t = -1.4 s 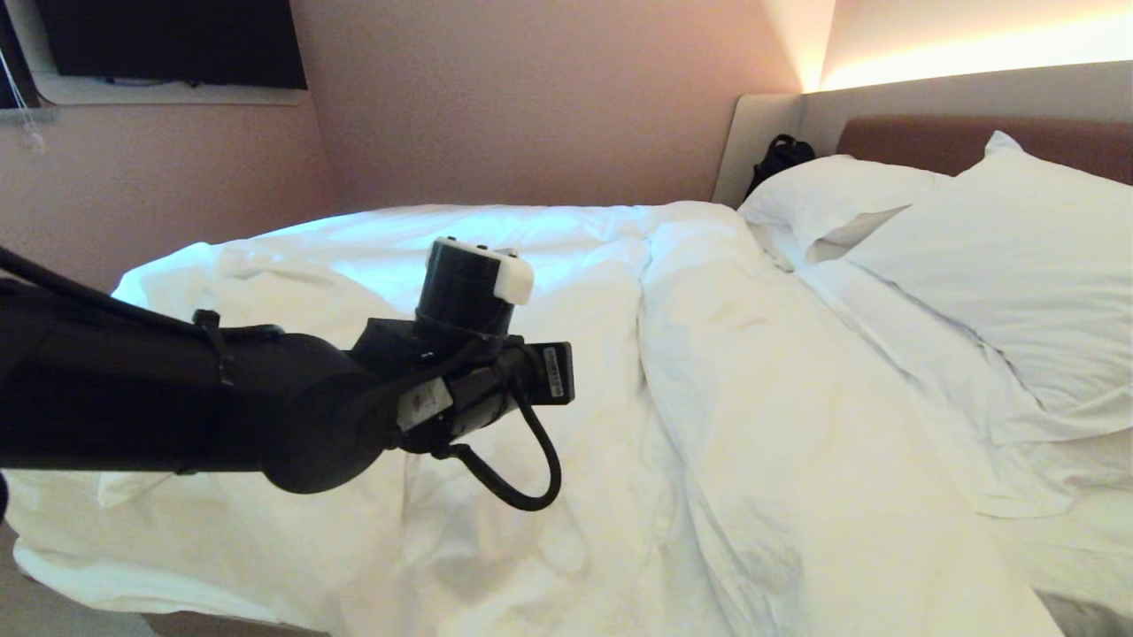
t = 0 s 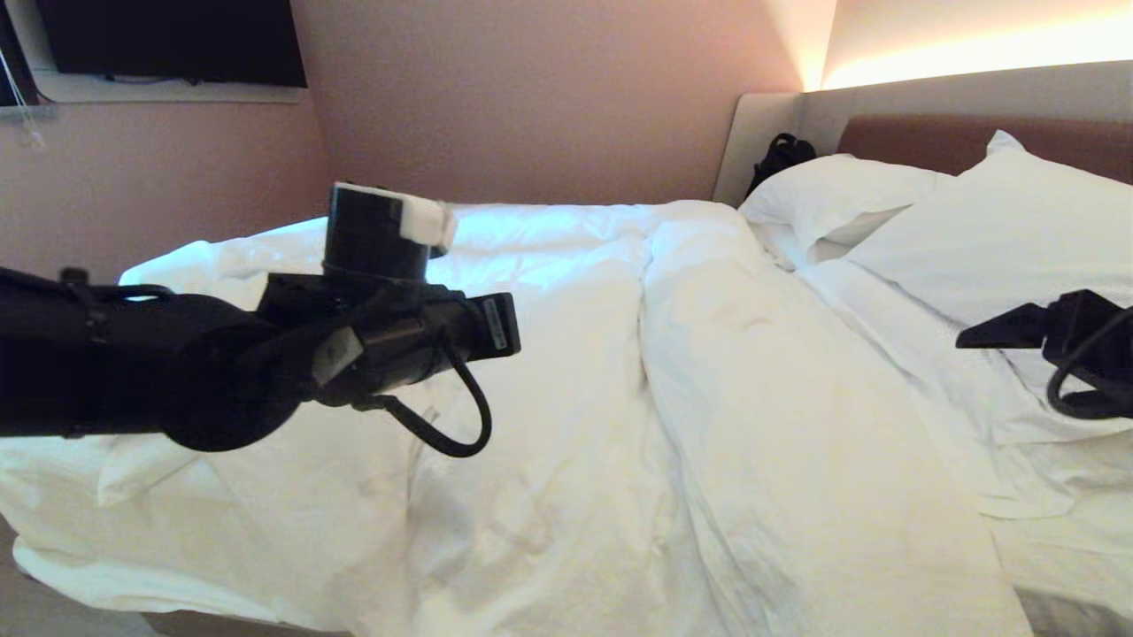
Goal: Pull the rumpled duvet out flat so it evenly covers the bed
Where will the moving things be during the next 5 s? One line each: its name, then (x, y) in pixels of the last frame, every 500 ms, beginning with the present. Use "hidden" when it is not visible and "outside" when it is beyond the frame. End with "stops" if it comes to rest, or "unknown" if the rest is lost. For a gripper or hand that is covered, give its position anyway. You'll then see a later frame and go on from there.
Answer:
robot's left gripper: (486, 327) (440, 292) (420, 280) (272, 294) outside outside outside outside outside outside outside
robot's right gripper: (1044, 361) (953, 338) (919, 325) (900, 337) (895, 342) (896, 346) (883, 332) (844, 324) (856, 308) (870, 299) (885, 292)

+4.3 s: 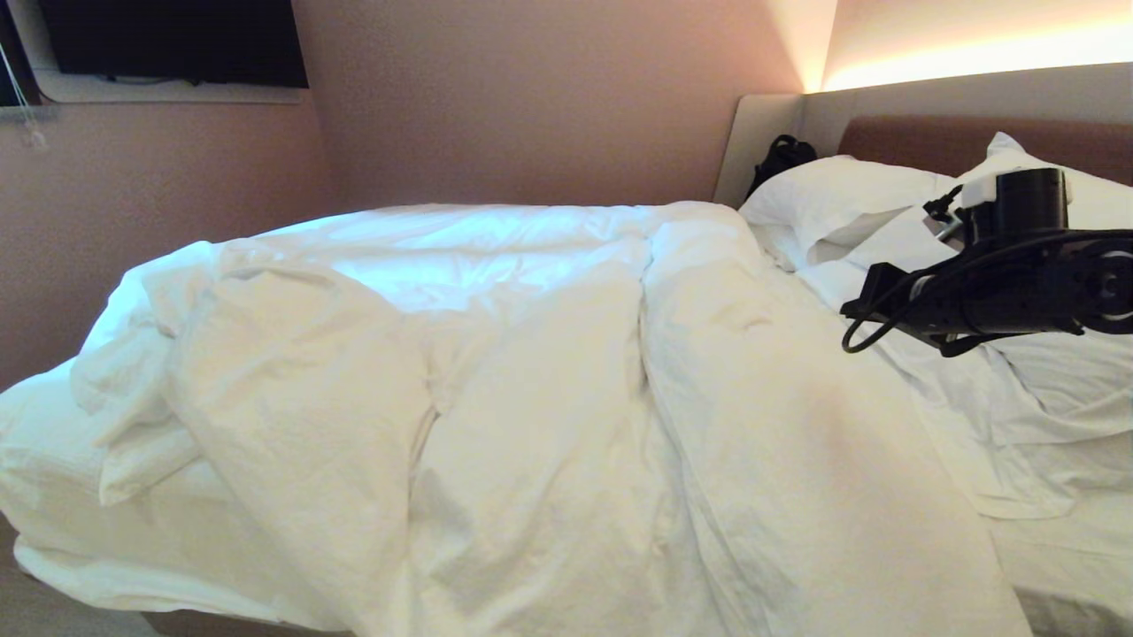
robot's right gripper: (867, 302) (879, 295) (893, 290) (921, 290) (916, 281) (895, 295) (885, 305) (876, 314) (855, 312) (849, 328) (843, 344)

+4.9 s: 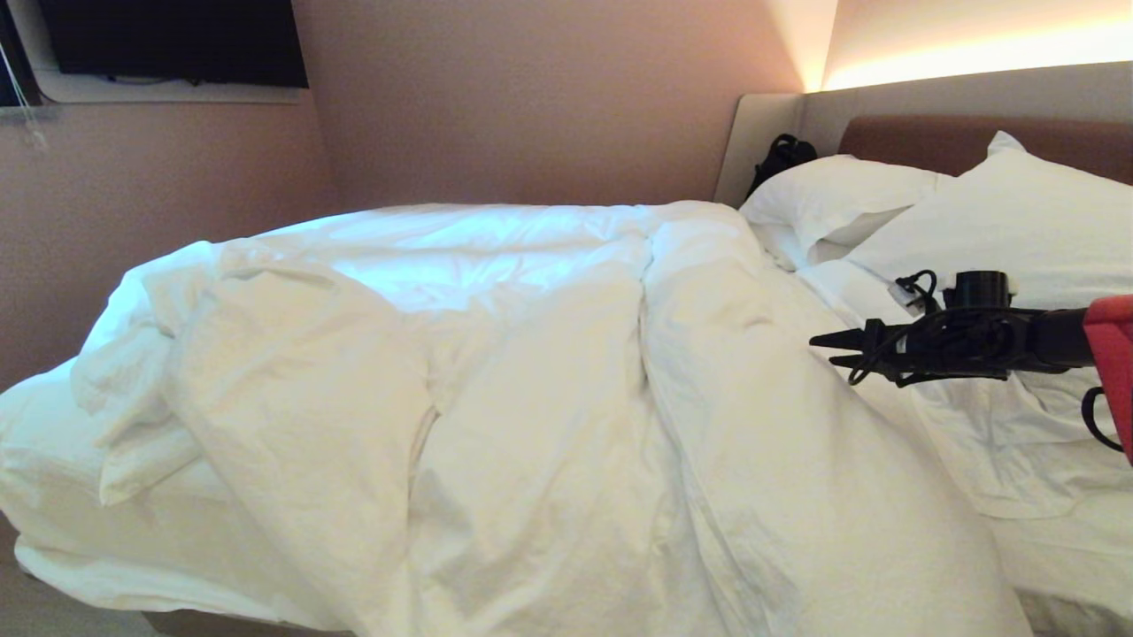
robot's right gripper: (842, 341) (846, 361) (843, 368) (825, 371) (806, 379) (808, 378) (829, 371) (871, 392) (915, 403) (939, 409) (952, 433)

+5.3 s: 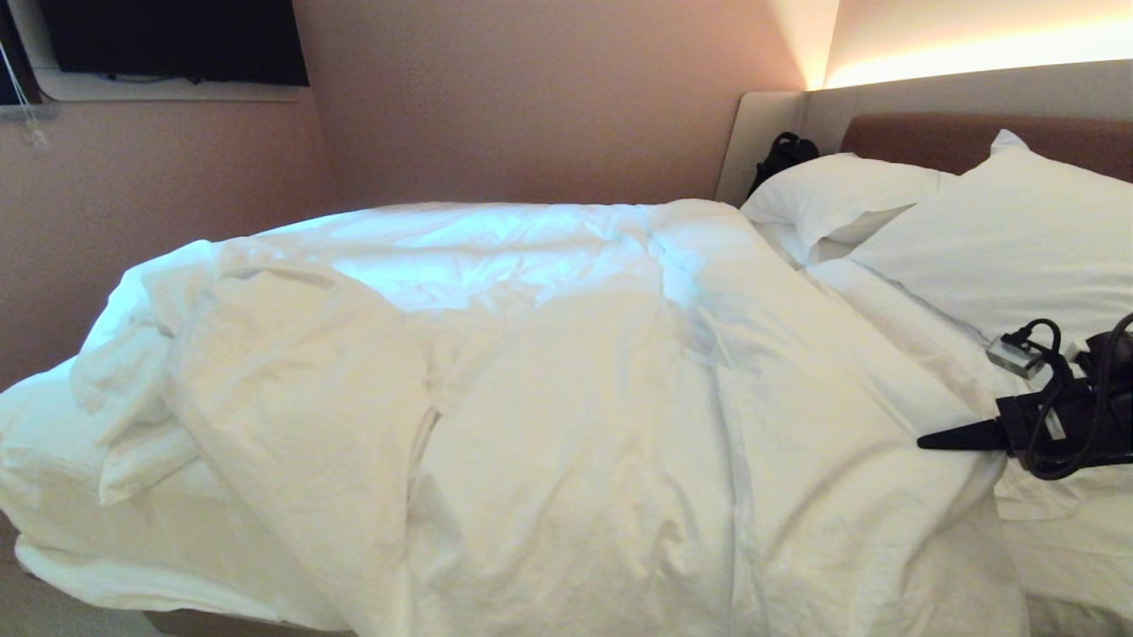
robot's right gripper: (958, 441) (962, 440) (999, 387) (1051, 319) (955, 313) (924, 284) (1116, 380) outside stops

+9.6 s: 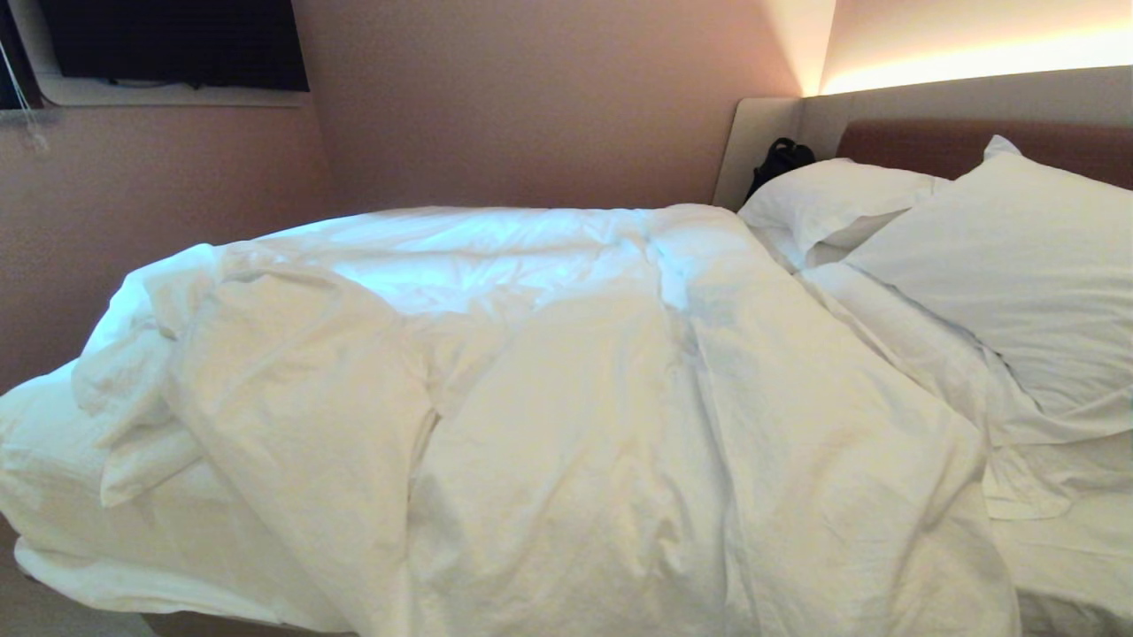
white duvet: (566, 414) (566, 414) (566, 414) (566, 414) (566, 414) (566, 414) (575, 414) (591, 414) (634, 414) (700, 414) (761, 414)

